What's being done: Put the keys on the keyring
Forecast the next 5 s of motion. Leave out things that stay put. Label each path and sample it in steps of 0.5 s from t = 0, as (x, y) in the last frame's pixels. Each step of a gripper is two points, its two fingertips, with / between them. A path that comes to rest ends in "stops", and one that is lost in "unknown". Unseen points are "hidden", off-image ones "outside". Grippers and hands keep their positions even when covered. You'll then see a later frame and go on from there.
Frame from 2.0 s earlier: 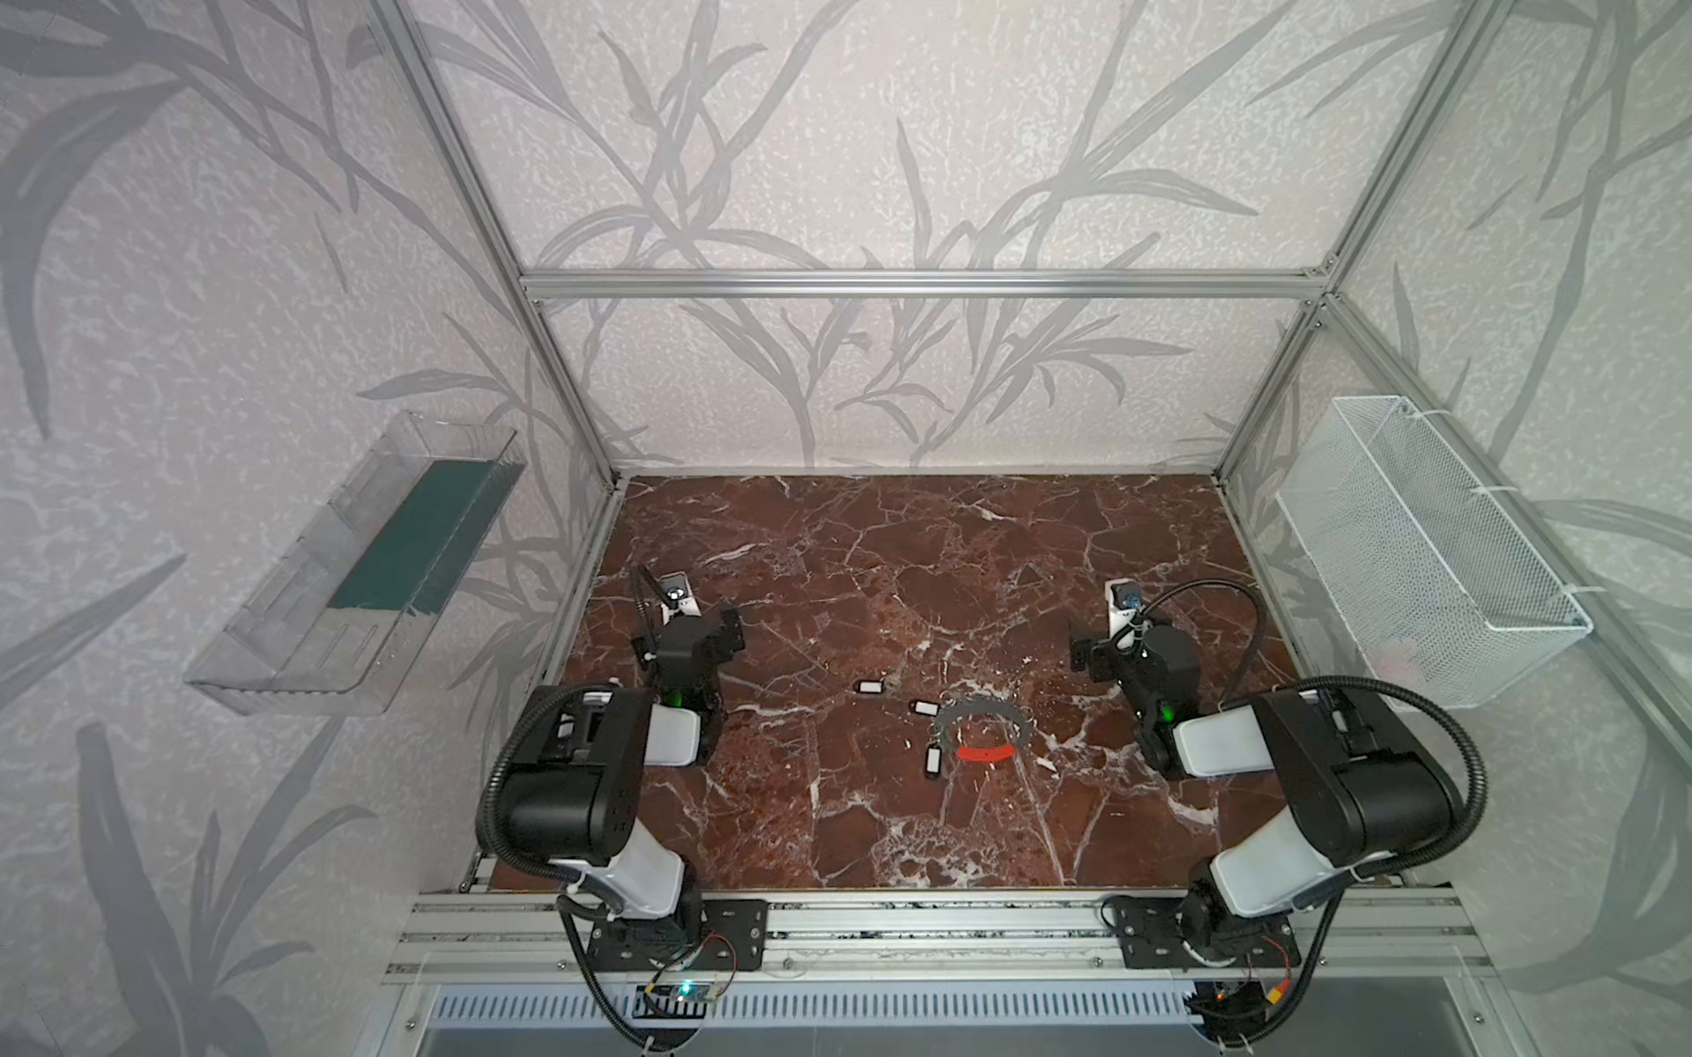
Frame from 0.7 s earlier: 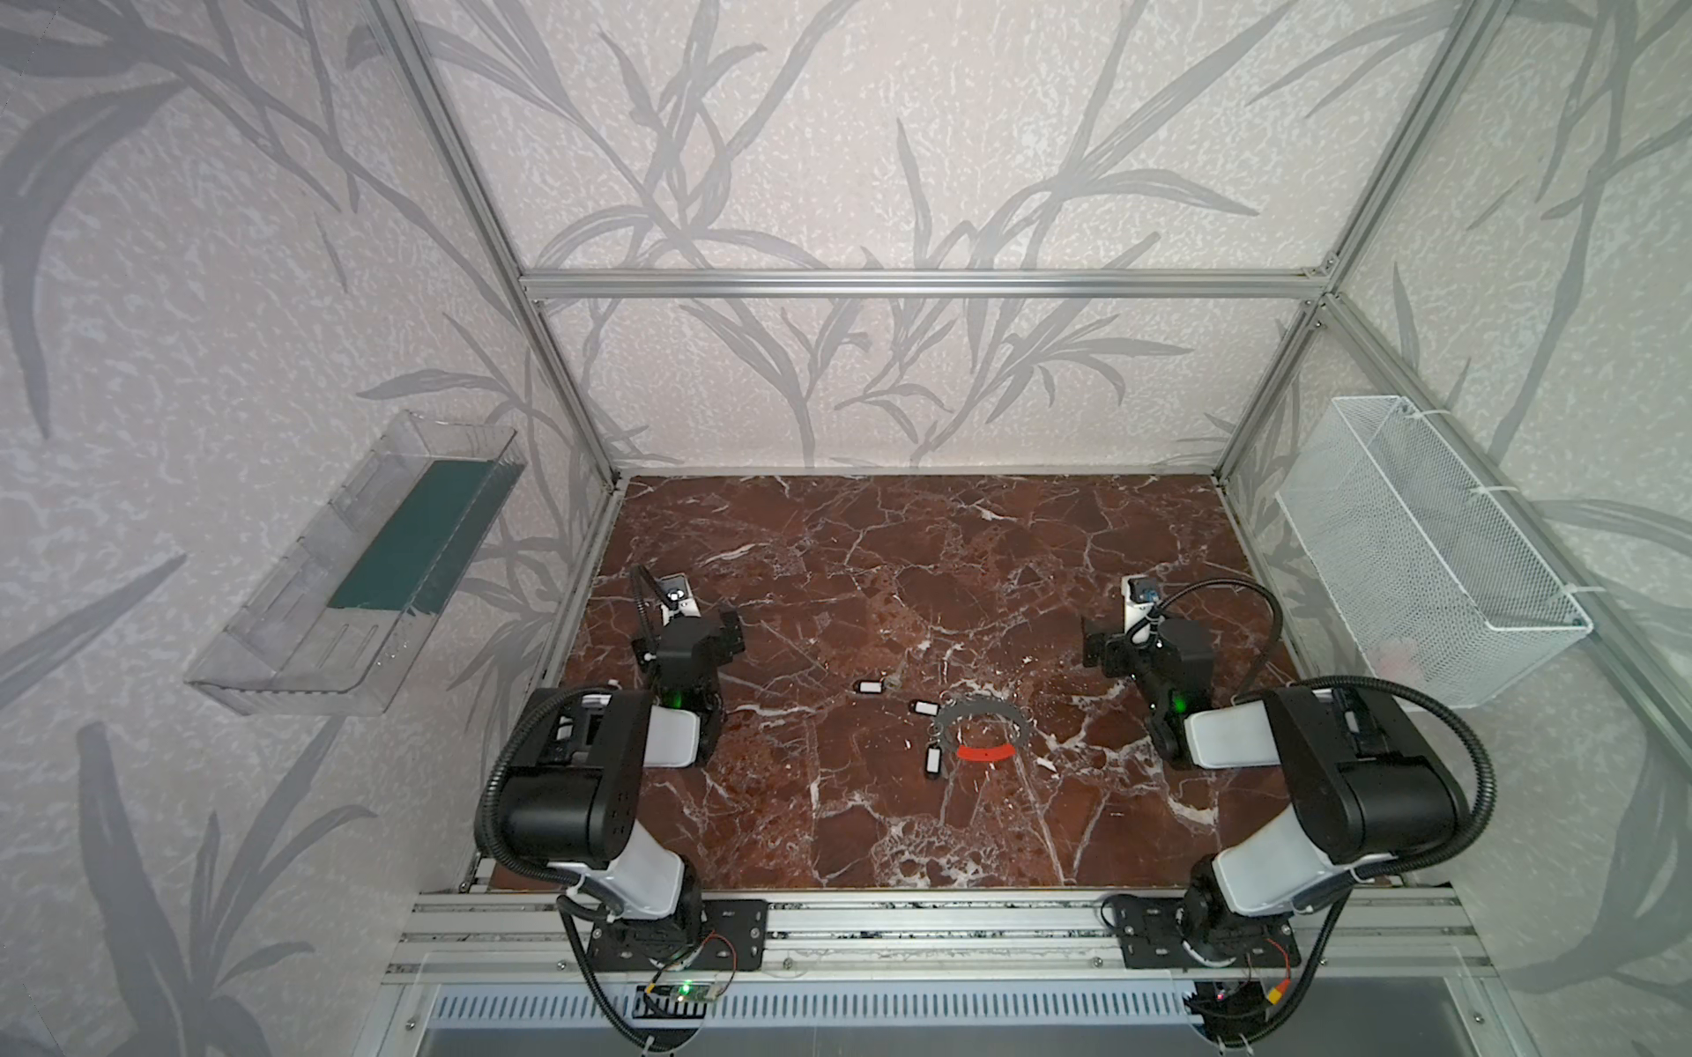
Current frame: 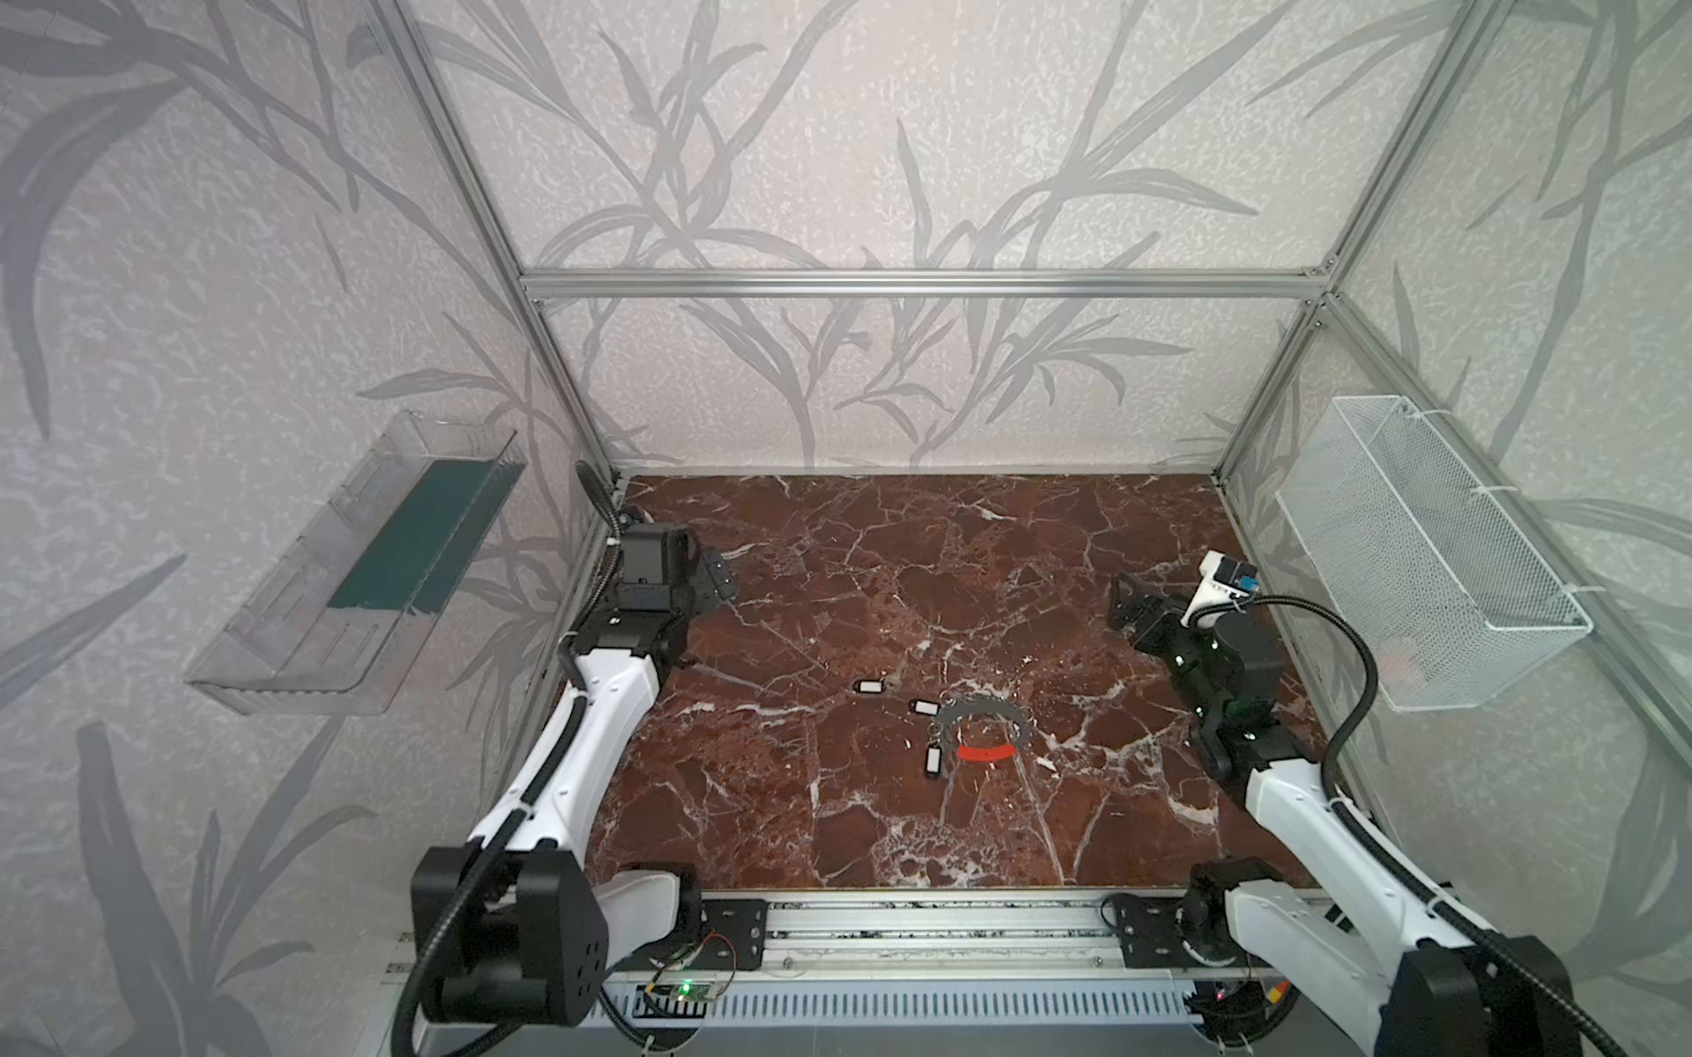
robot's left gripper: (647, 593)/(711, 563) (722, 640)/(781, 615) (746, 642)/(805, 626) stops
robot's right gripper: (1116, 574)/(1167, 592) (985, 648)/(1038, 640) (960, 706)/(987, 697) (940, 701)/(956, 697) (953, 701)/(964, 698) (942, 696)/(953, 693) (953, 689)/(964, 686) (967, 681)/(981, 678) stops

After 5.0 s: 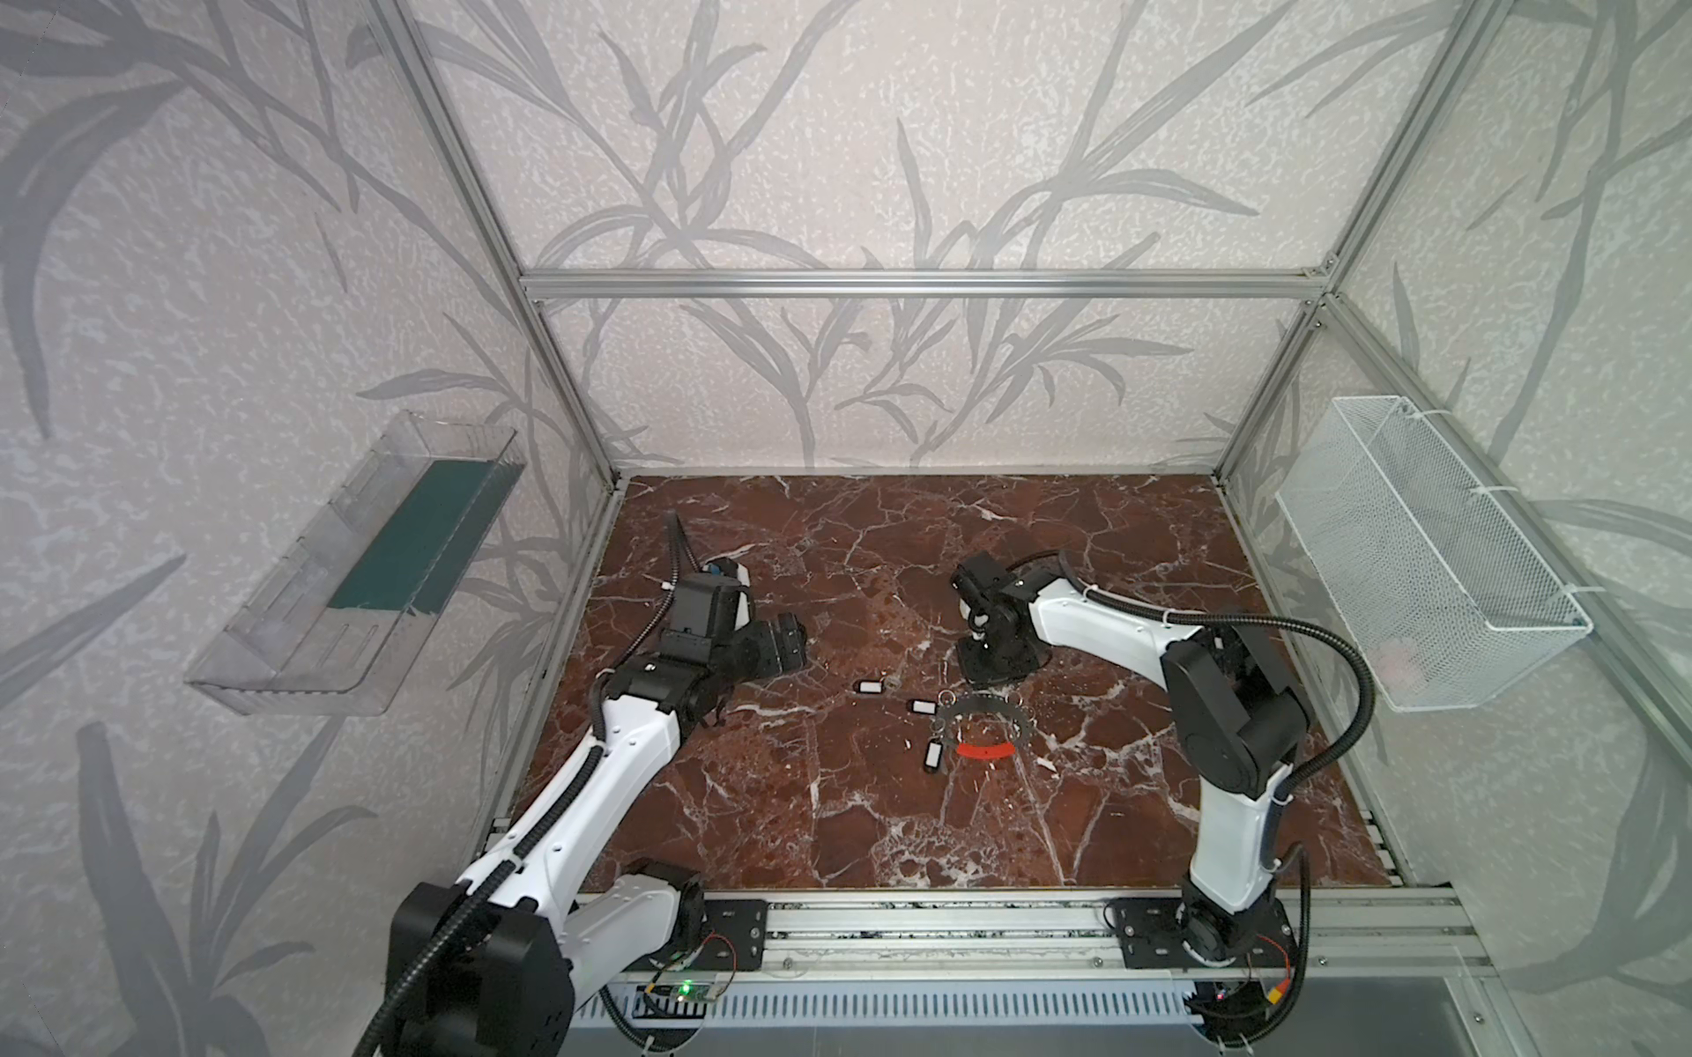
large metal keyring with red handle and tagged keys: (981, 724) (981, 724) (981, 724) (999, 769) (1012, 782) (1012, 782) (1012, 782) (1012, 782) (998, 713) (981, 573) (990, 481)
robot's left gripper: (746, 646)/(805, 632) (747, 645)/(805, 632) (746, 645)/(805, 632) (748, 645)/(807, 632) (750, 643)/(808, 630) (750, 643)/(808, 630) (750, 643)/(808, 630) (750, 643)/(808, 630) (750, 616)/(809, 604) (767, 505)/(823, 499) (865, 456)/(893, 460)
robot's right gripper: (971, 682)/(989, 679) (964, 688)/(987, 687) (925, 686)/(950, 684) (943, 750)/(968, 745) (968, 725)/(989, 717) (989, 745)/(1002, 740) (992, 747)/(1003, 742) (1000, 747)/(1000, 747) (992, 671)/(992, 671) (984, 544)/(984, 544) (972, 463)/(972, 463)

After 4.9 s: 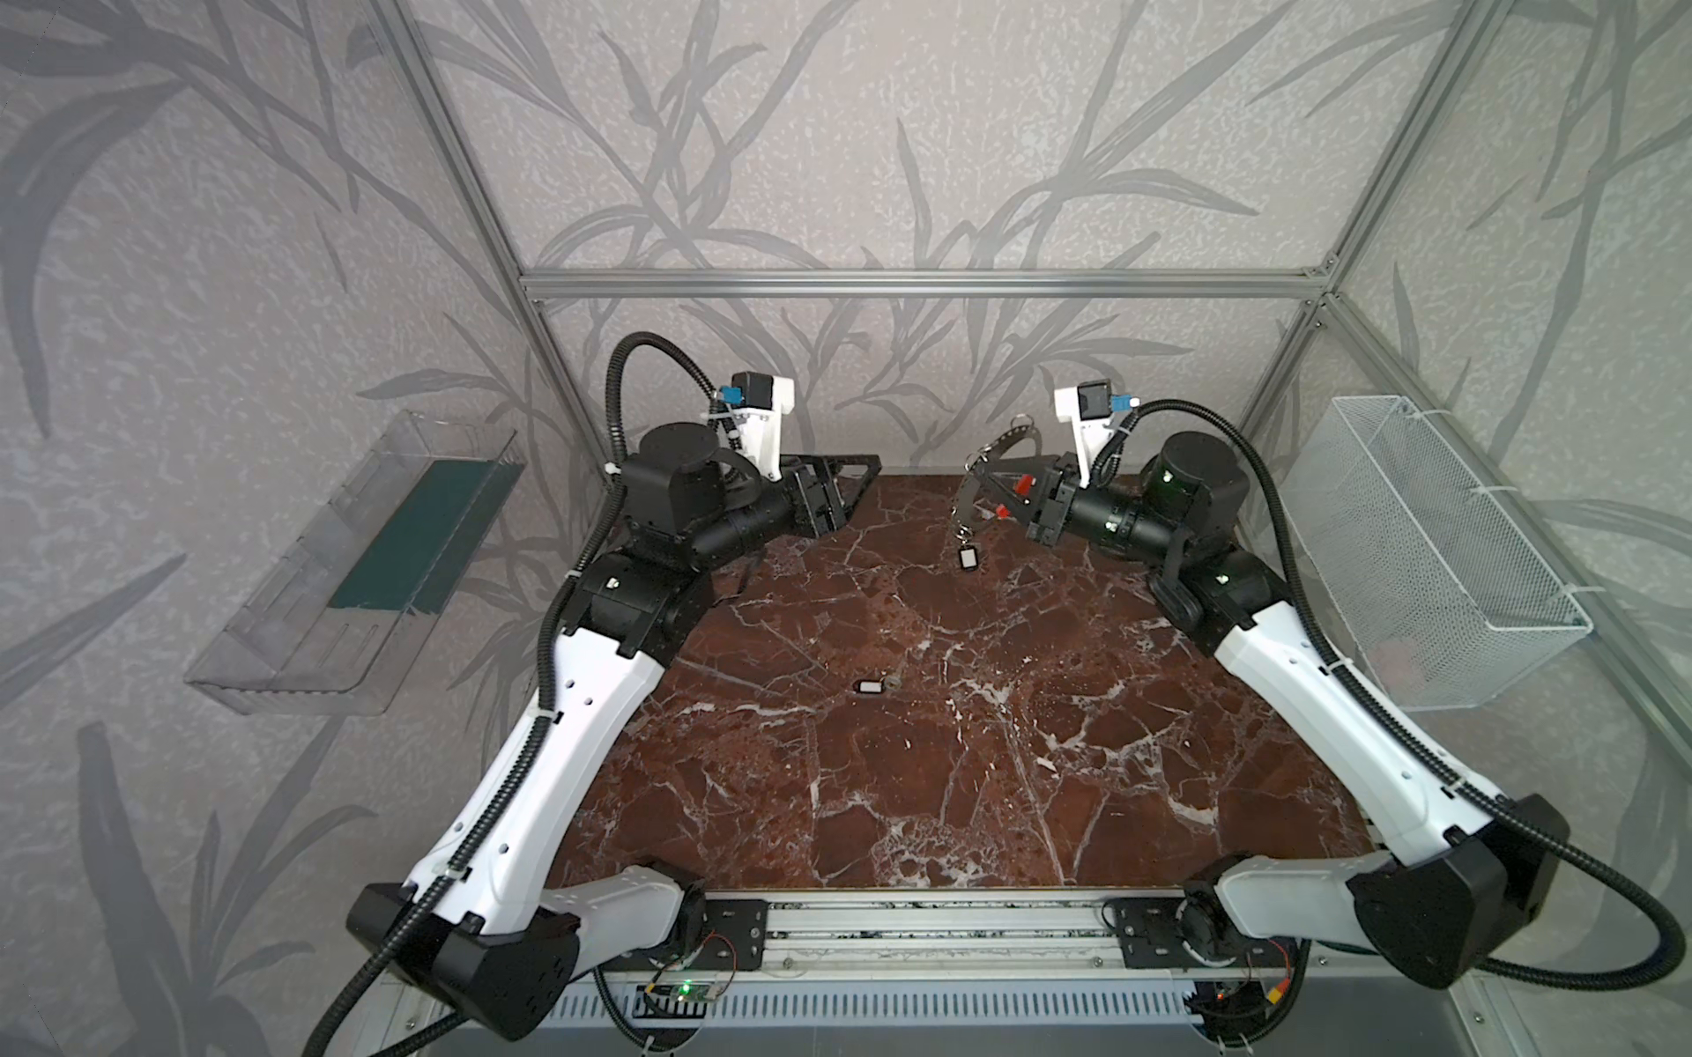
large metal keyring with red handle and tagged keys: (997, 481) (962, 484) (947, 486) (949, 491) (951, 496) (933, 501) (930, 518) (932, 537) (932, 554) (928, 565) (924, 577)
robot's left gripper: (844, 461)/(877, 463) (916, 460)/(934, 465) (929, 450)/(941, 455) (939, 452)/(949, 457) (947, 460)/(947, 460) (947, 467)/(947, 468) (945, 469)/(945, 469) (937, 509)/(937, 510) (931, 518)/(931, 518) (937, 519)/(937, 520) (934, 551)/(934, 551)
robot's right gripper: (978, 468)/(978, 468) (967, 452)/(967, 452) (964, 455)/(964, 455) (958, 460)/(958, 460) (956, 465)/(956, 465) (968, 490)/(972, 475) (997, 491)/(1003, 481) (984, 506)/(990, 496) (966, 528)/(973, 516) (966, 528)/(974, 514) (958, 548)/(965, 534)

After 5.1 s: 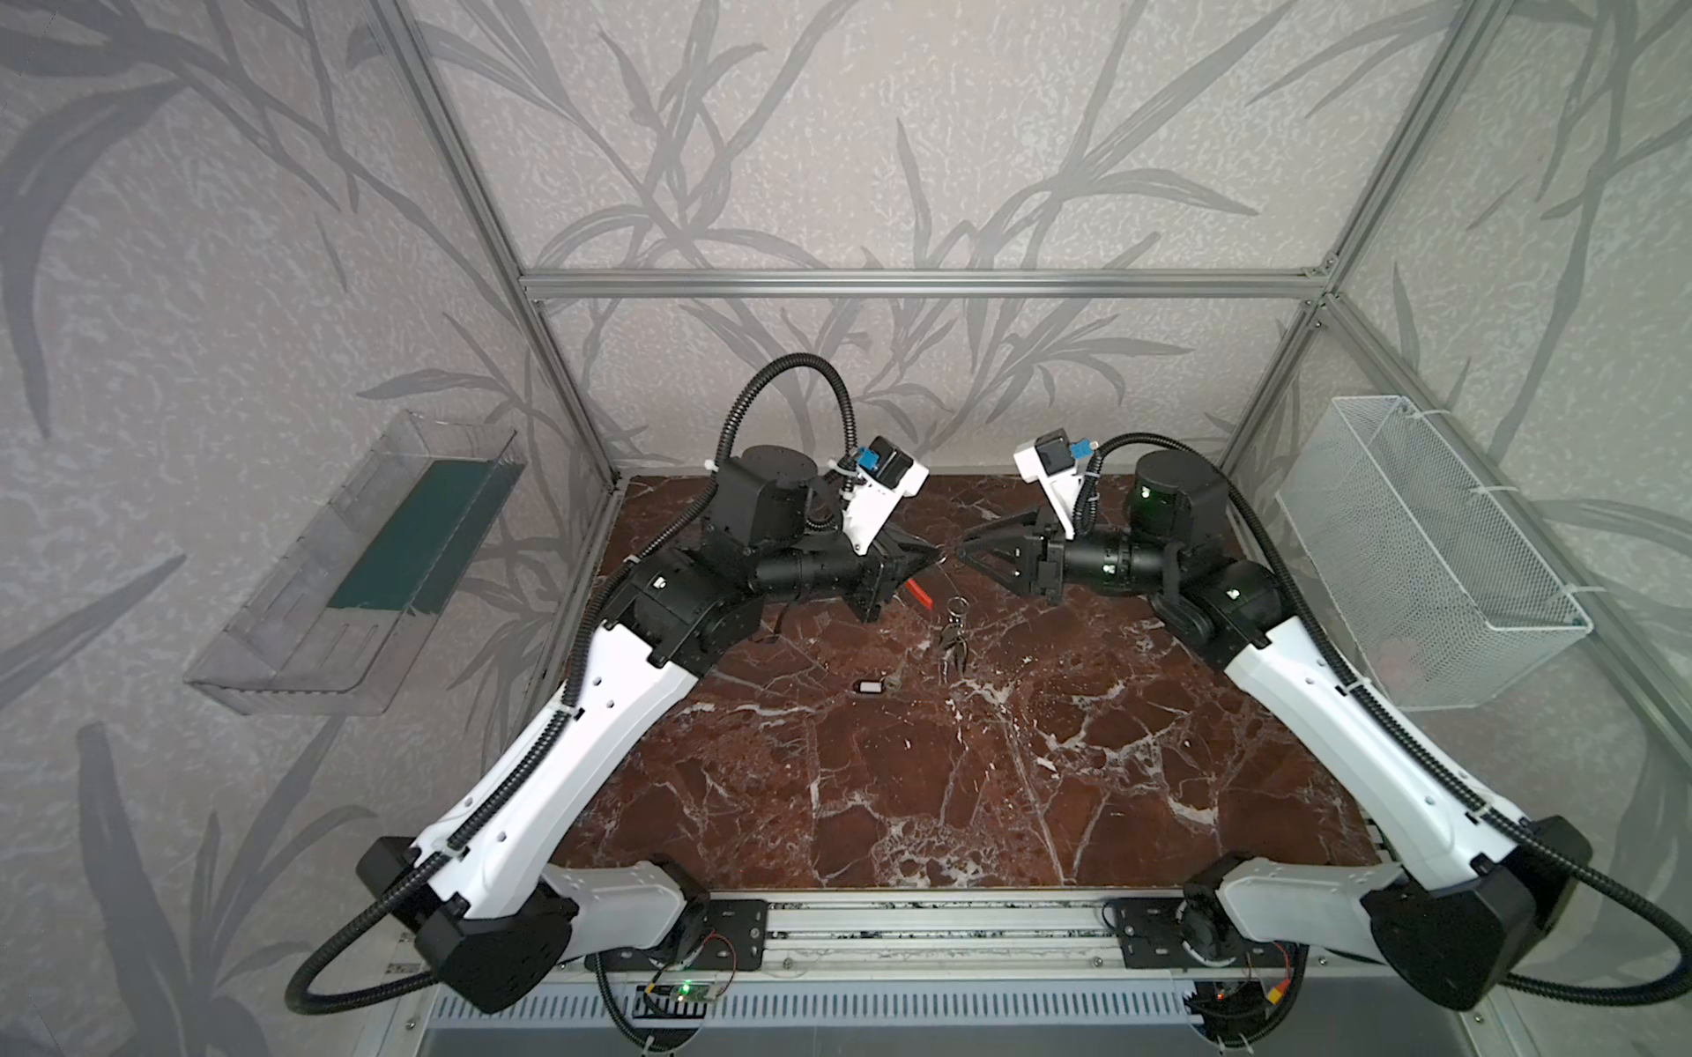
large metal keyring with red handle and tagged keys: (923, 579) (928, 587) (928, 592) (925, 587) (941, 558) (954, 507) stops
robot's left gripper: (934, 552)/(934, 552) (937, 559)/(937, 560) (941, 564)/(942, 564) (936, 554)/(941, 559) (892, 498)/(904, 504) (924, 473)/(933, 476) (954, 470)/(961, 473) (972, 473)/(976, 475) (960, 478)/(965, 481) stops
robot's right gripper: (958, 552)/(963, 539) (953, 563)/(955, 553) (945, 564)/(946, 557) (943, 563)/(943, 563) (954, 534)/(954, 534) (979, 489)/(979, 489) stops

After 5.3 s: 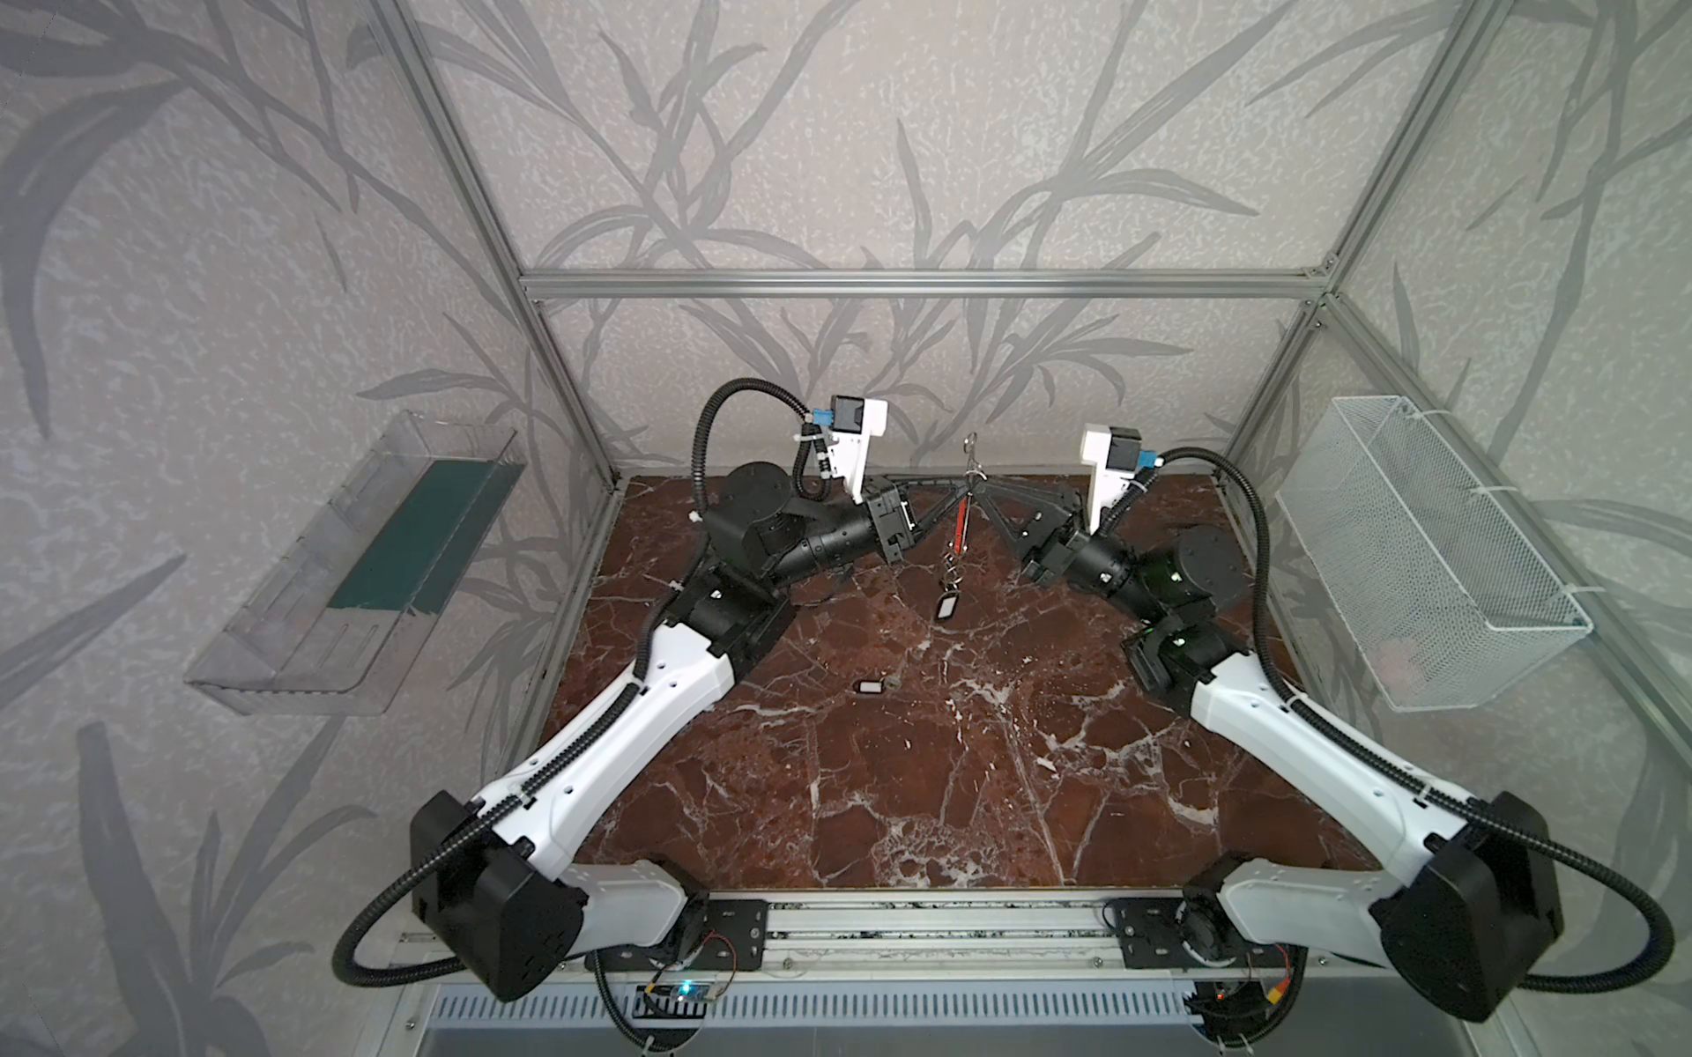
large metal keyring with red handle and tagged keys: (962, 515) (959, 535) (934, 573) (934, 593) (943, 597) (947, 597) (943, 607) (923, 637) (904, 667) (891, 687) (891, 687)
robot's left gripper: (966, 486)/(966, 486) (963, 514)/(964, 514) (946, 554)/(946, 554) (945, 571)/(946, 571) (945, 572)/(945, 572) (948, 575)/(948, 576) (948, 576)/(948, 576) (945, 562)/(949, 567) (917, 521)/(921, 524) (880, 570)/(889, 573) (846, 654)/(860, 654)
robot's right gripper: (977, 486)/(977, 486) (995, 505)/(1000, 498) (995, 537)/(999, 525) (955, 571)/(956, 563) (956, 569)/(957, 562) (962, 566)/(963, 559) (950, 587)/(950, 582) (954, 579)/(954, 579) (960, 553)/(960, 553) (960, 605)/(963, 601) (964, 637)/(978, 630)

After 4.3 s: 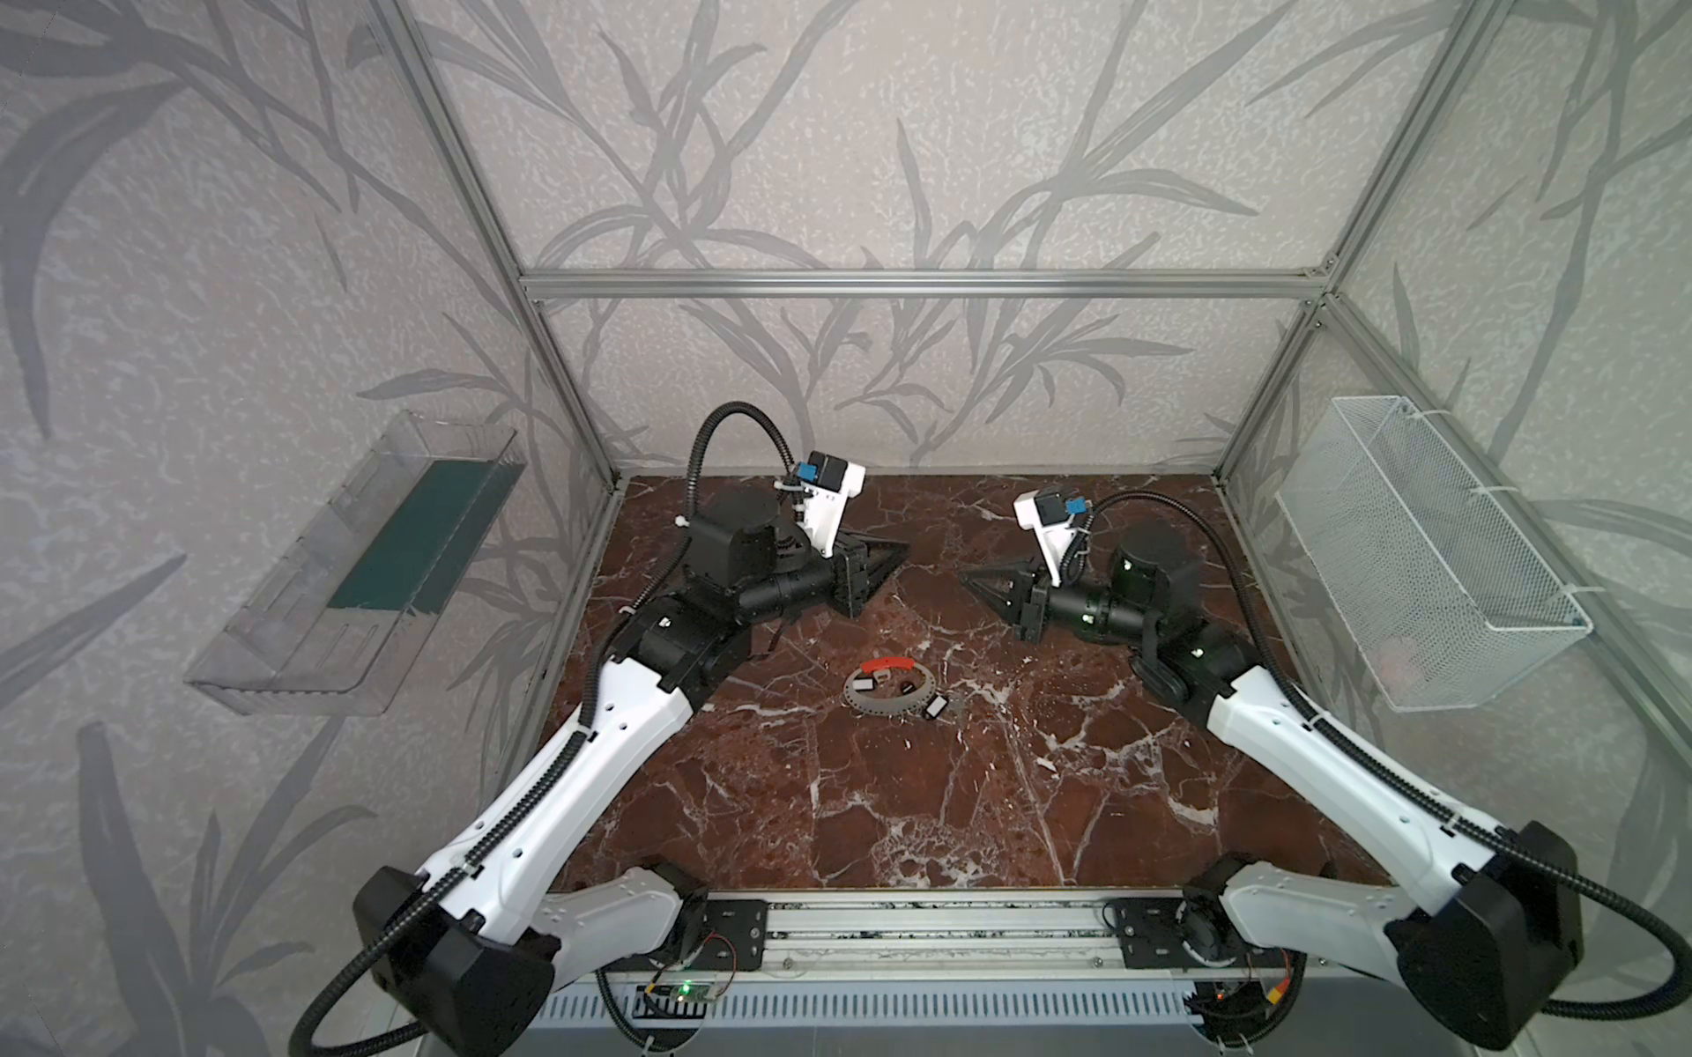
robot's left gripper: (900, 545)/(906, 548) (842, 624)/(855, 625) (871, 710)/(894, 713) (896, 720)/(917, 727) (897, 712)/(911, 717) (885, 701)/(904, 706) (891, 709)/(914, 715) (892, 702)/(912, 707) (882, 701)/(898, 706) stops
robot's right gripper: (961, 576)/(961, 576) (957, 640)/(968, 633) (990, 627)/(1007, 622) (1000, 627)/(1018, 622) (1001, 627)/(1019, 622) (979, 659)/(993, 658) stops

